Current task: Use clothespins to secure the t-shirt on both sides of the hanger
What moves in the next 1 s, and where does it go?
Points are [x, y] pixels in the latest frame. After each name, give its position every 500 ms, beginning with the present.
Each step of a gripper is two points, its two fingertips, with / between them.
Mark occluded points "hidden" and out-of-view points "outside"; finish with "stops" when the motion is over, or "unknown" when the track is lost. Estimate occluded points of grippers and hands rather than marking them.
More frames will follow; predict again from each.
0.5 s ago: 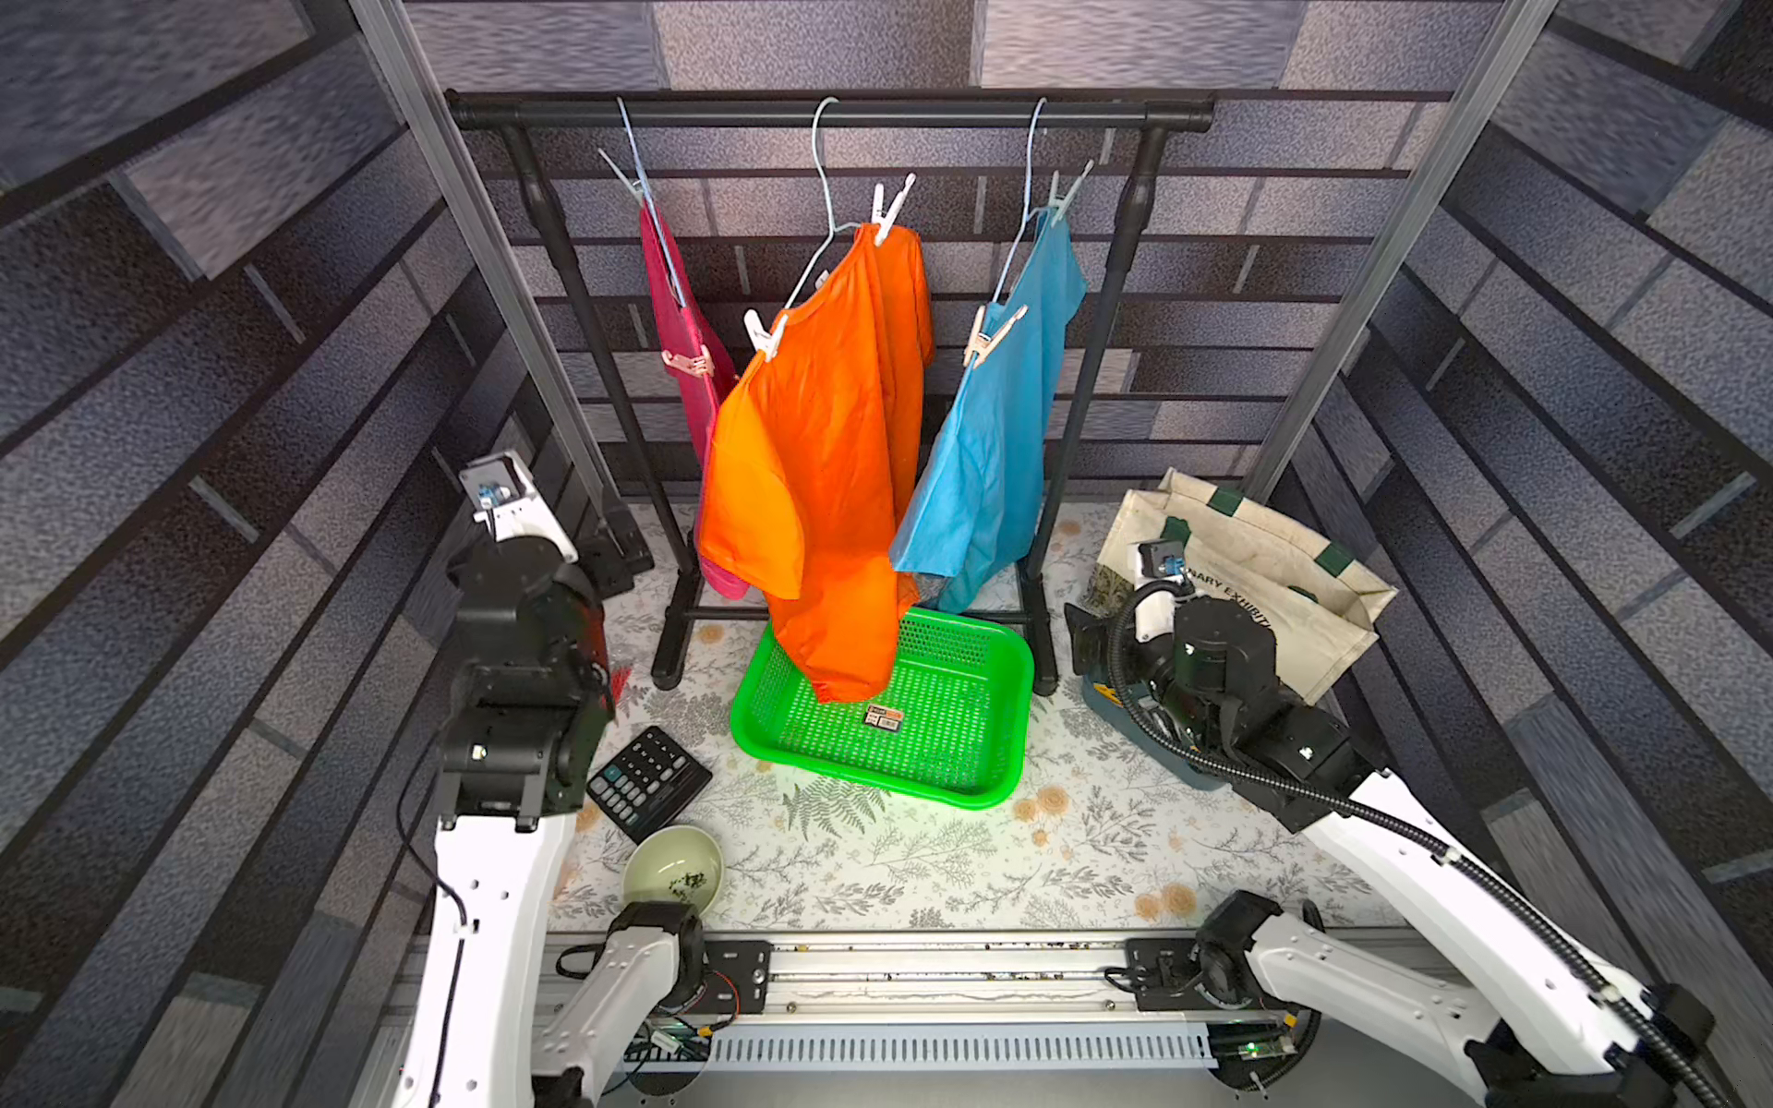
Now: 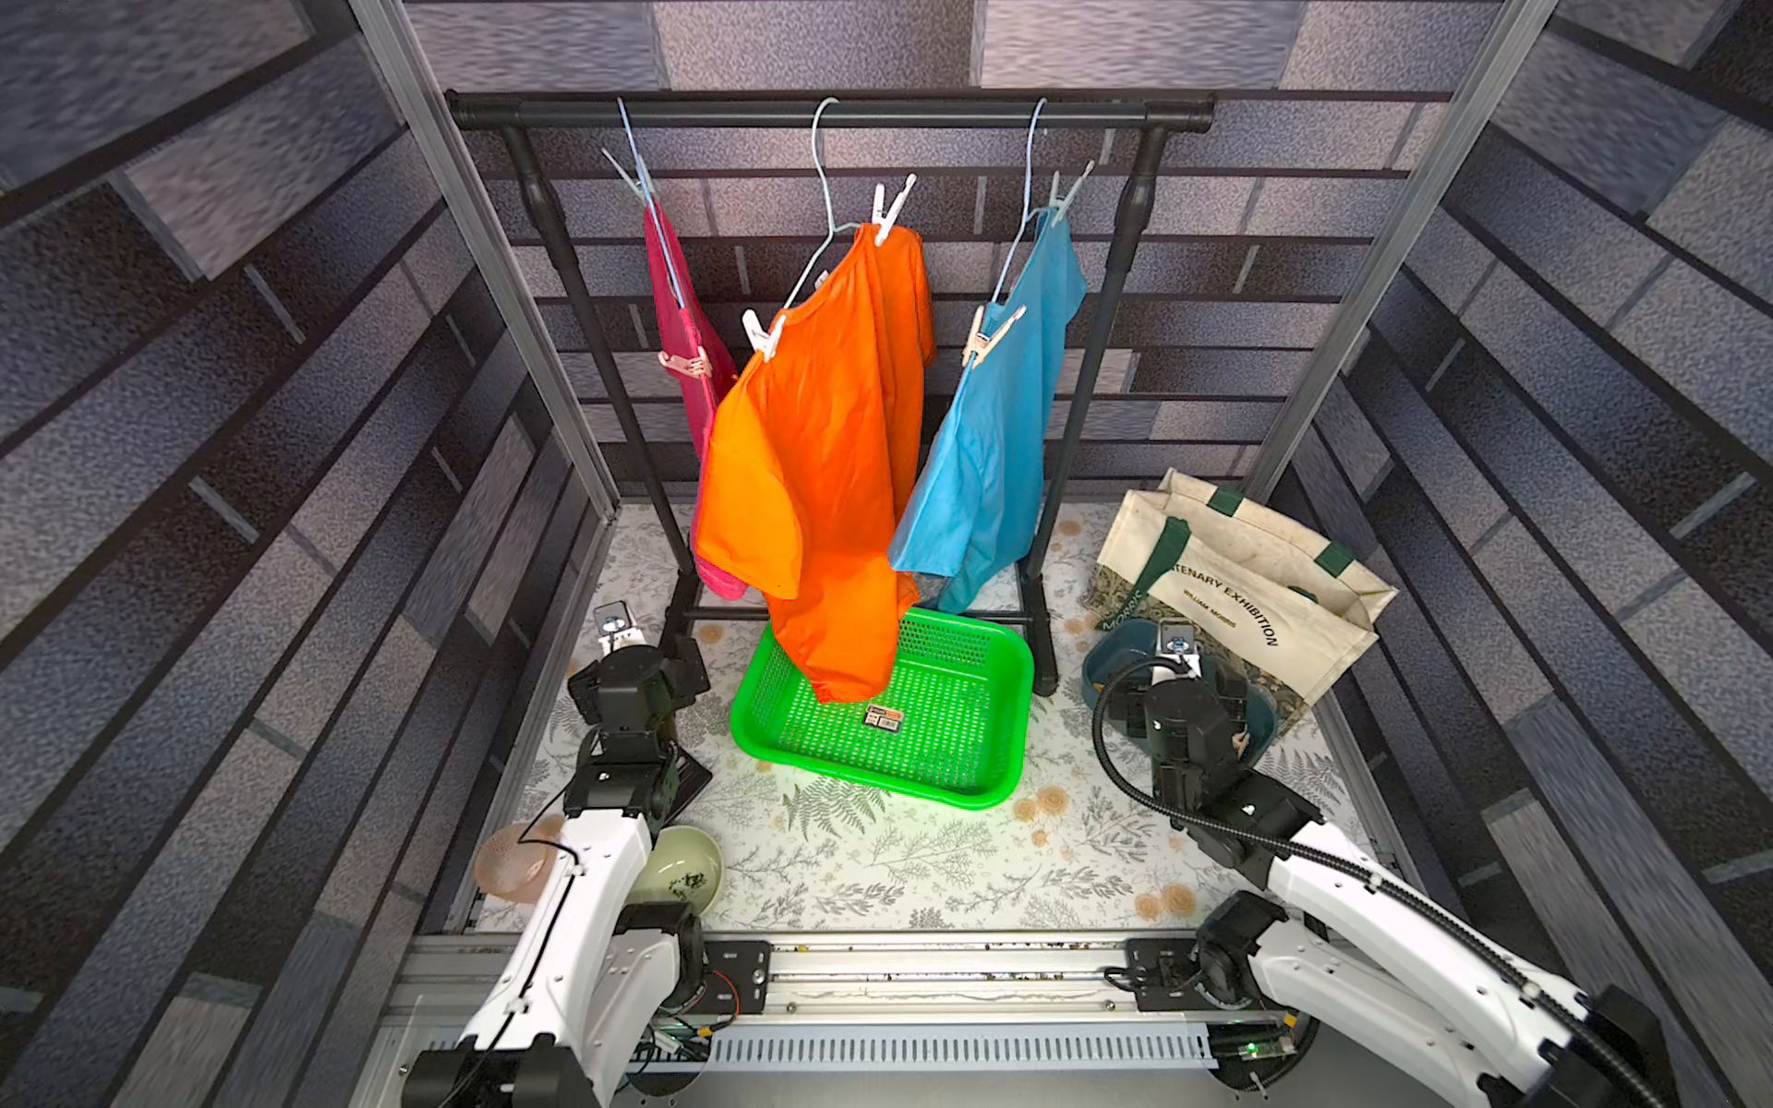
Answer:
left gripper: [682, 626]/[610, 640] [704, 654]/[623, 665] [726, 648]/[651, 654]
right gripper: [1111, 673]/[1208, 665] [1105, 673]/[1194, 662] [1091, 654]/[1163, 637]

